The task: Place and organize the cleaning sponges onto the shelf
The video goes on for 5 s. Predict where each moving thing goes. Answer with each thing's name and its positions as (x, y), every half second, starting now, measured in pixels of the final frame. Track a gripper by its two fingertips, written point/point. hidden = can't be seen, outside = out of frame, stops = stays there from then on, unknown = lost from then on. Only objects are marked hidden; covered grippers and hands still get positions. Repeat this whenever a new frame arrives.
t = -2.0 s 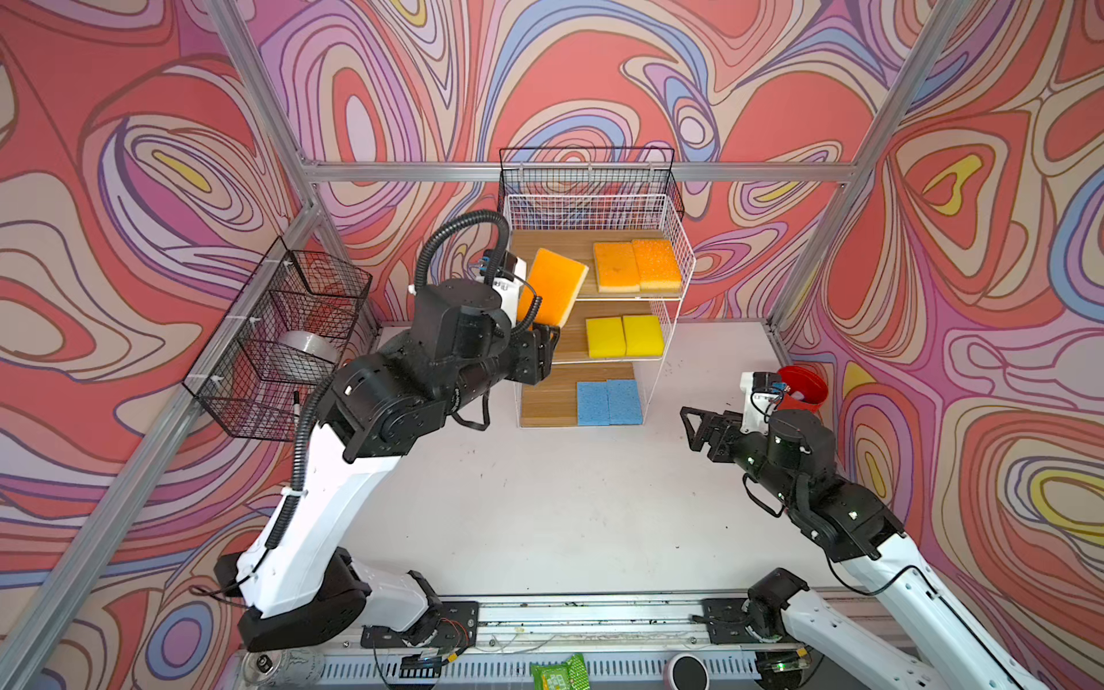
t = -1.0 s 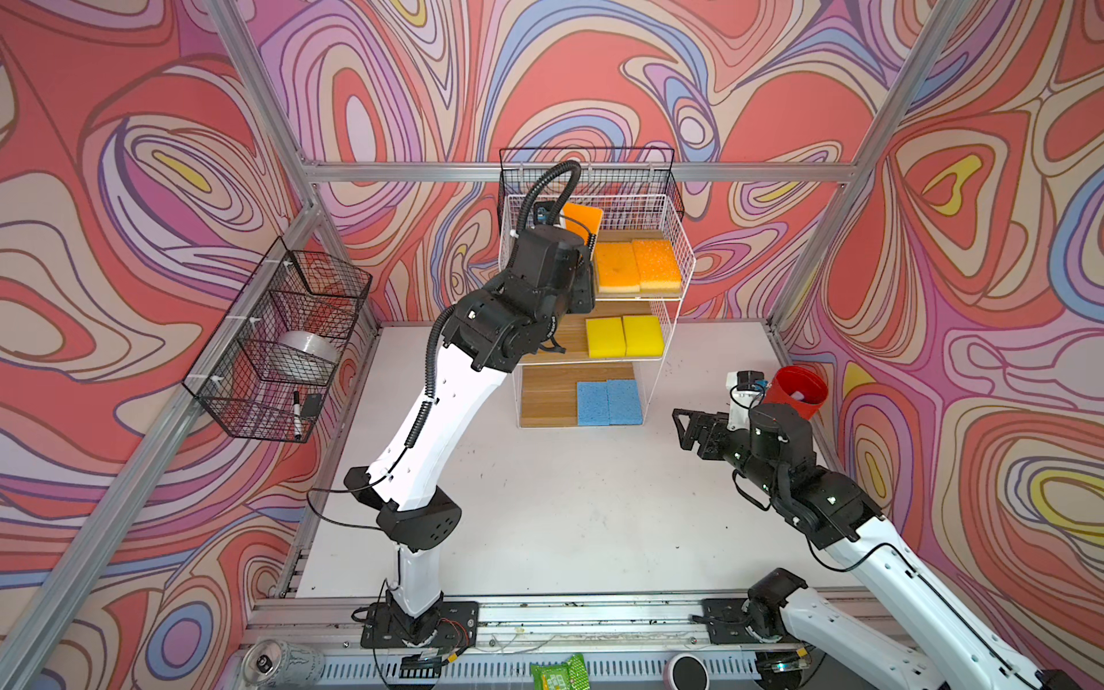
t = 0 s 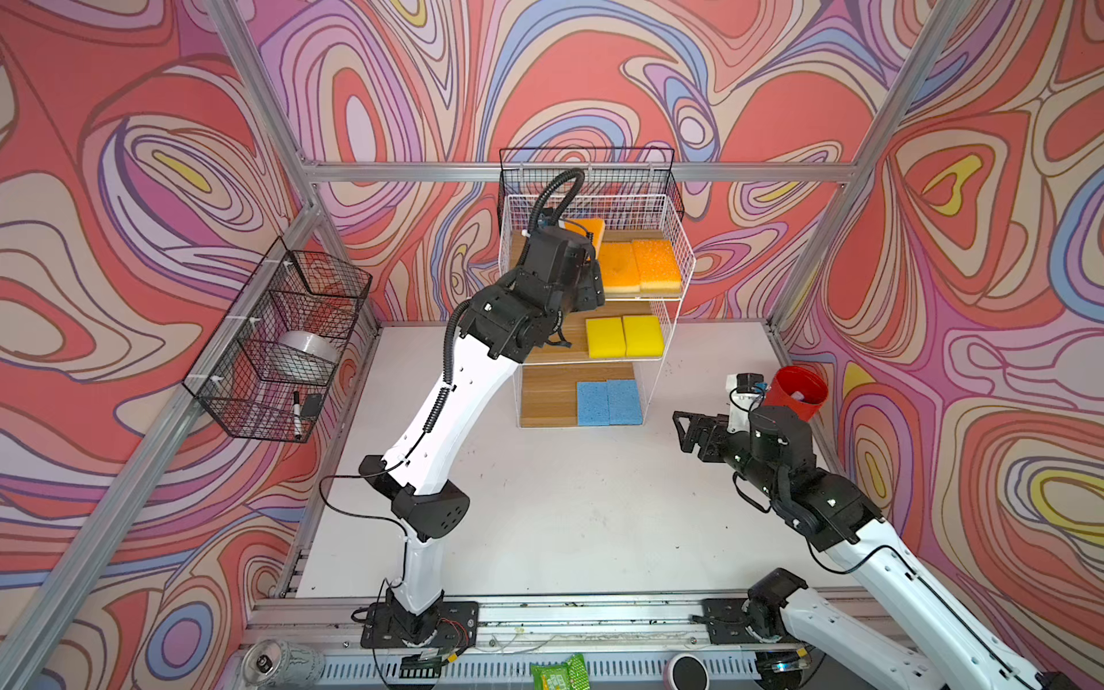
orange sponge: (581, 243) (585, 252) (585, 252) (575, 254) (567, 252) (580, 247) (600, 243) (578, 248) (557, 248) (559, 259) (576, 257)
robot's left gripper: (554, 279)/(595, 273) (551, 278)/(594, 271) (554, 273)/(589, 266) (545, 278)/(574, 271) (536, 276)/(563, 268) (557, 270)/(581, 261) (579, 265)/(601, 257) (554, 273)/(579, 264) (536, 274)/(563, 266) (536, 281)/(565, 276) (551, 276)/(583, 271)

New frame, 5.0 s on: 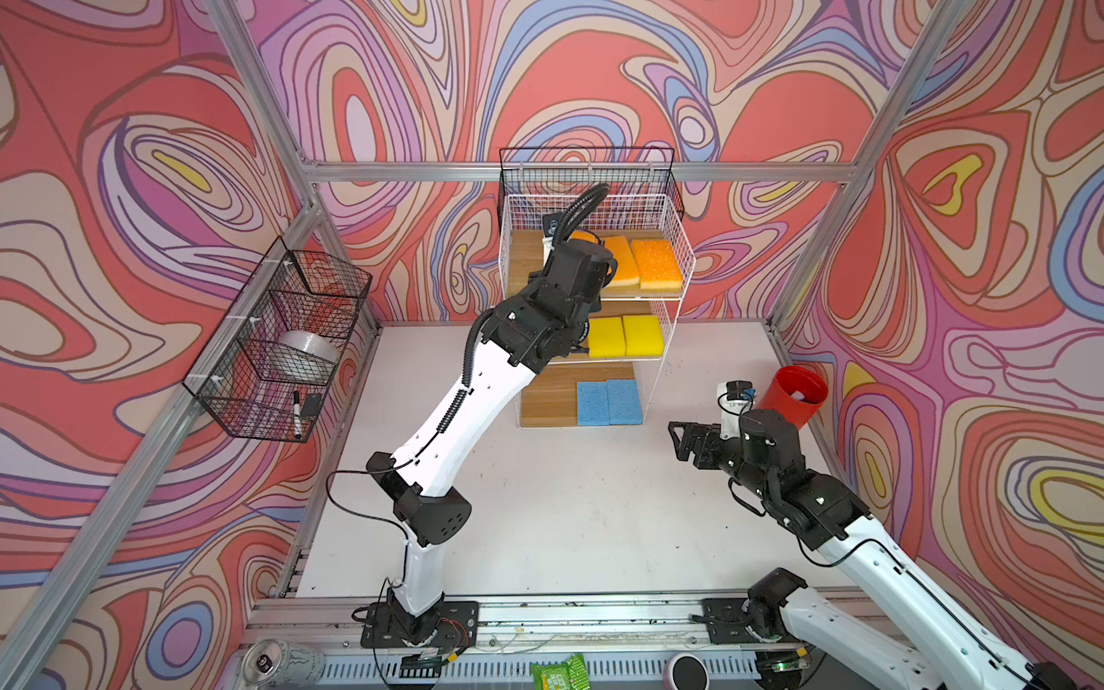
orange sponge: (576, 257) (574, 259) (559, 254) (577, 258) (570, 259) (558, 259) (546, 257) (552, 258) (564, 259) (554, 254) (545, 250)
robot's left gripper: (551, 276)/(583, 271) (544, 277)/(578, 272) (534, 272)/(569, 266) (541, 277)/(580, 272) (540, 278)/(578, 274) (533, 278)/(565, 274) (524, 278)/(554, 273) (538, 277)/(567, 274) (544, 279)/(579, 278) (533, 278)/(568, 276) (524, 276)/(557, 270)

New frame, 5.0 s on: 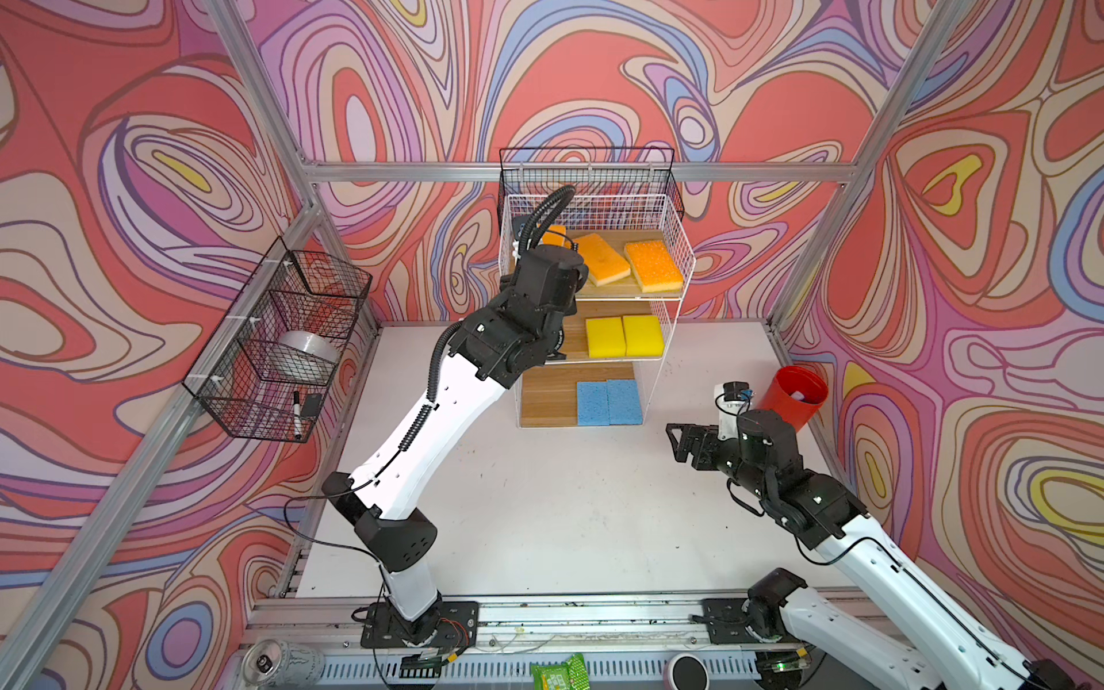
orange sponge: (545, 250) (541, 258) (556, 263) (565, 264) (560, 264) hidden hidden hidden (562, 264) stops
robot's left gripper: (524, 276)/(557, 270) (516, 281)/(548, 276) (522, 284)/(568, 279) (537, 283)/(585, 279) (532, 281)/(588, 277) (531, 264)/(572, 258) (531, 271)/(572, 267) (538, 268)/(580, 265) (547, 272)/(587, 268) (551, 267)/(592, 262) (540, 271)/(591, 266)

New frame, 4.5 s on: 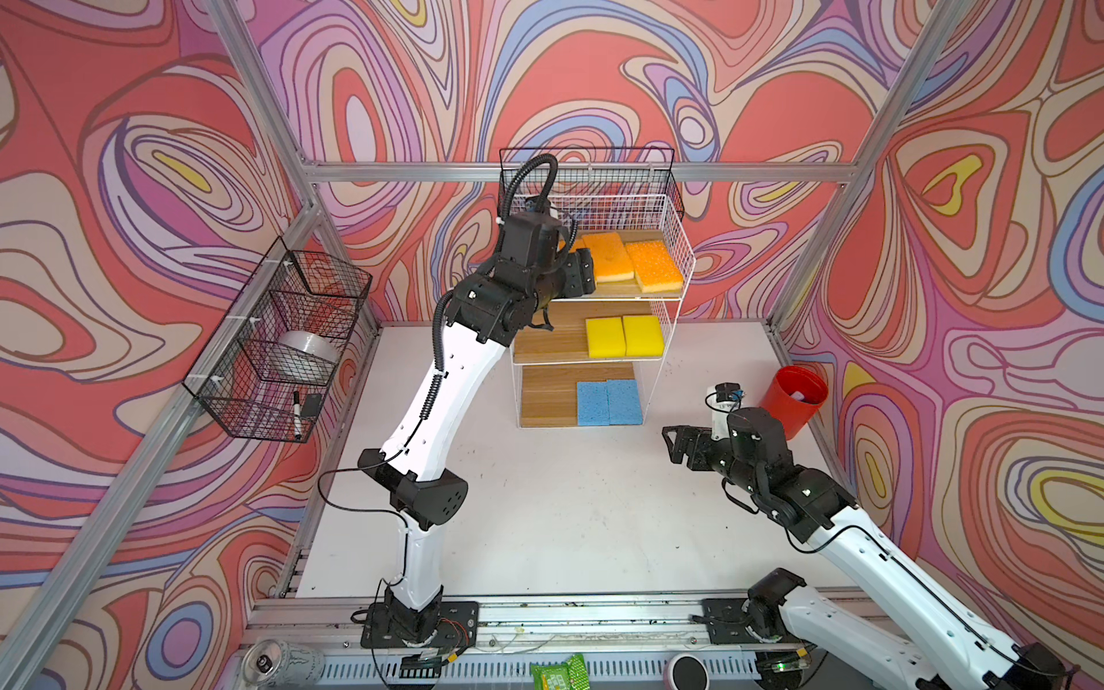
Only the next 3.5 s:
robot's left gripper: (551, 267)/(592, 262) (539, 273)/(590, 269) (484, 319)/(537, 318) (440, 414)/(491, 416) (413, 434)/(457, 428) (427, 423)/(468, 422) stops
robot's right gripper: (664, 430)/(704, 432) (664, 430)/(704, 431) (680, 415)/(722, 420) (692, 429)/(736, 433) (708, 426)/(752, 434) (708, 411)/(751, 419) (701, 392)/(742, 398) (702, 396)/(742, 401)

